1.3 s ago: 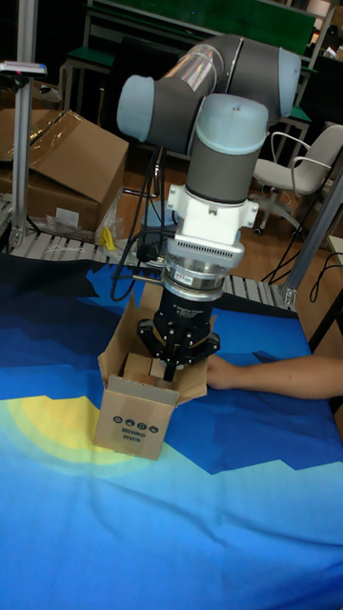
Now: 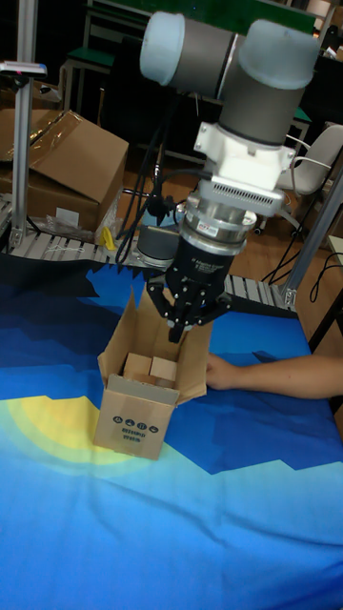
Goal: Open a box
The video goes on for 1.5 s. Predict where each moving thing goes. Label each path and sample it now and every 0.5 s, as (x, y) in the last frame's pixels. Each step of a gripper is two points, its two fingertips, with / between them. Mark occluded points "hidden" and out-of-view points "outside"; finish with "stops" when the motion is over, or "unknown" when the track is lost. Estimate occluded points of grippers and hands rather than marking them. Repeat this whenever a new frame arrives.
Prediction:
black robot gripper: (171, 341)/(176, 343) (173, 336)/(178, 338) (175, 331)/(180, 333) (176, 327)/(181, 329)

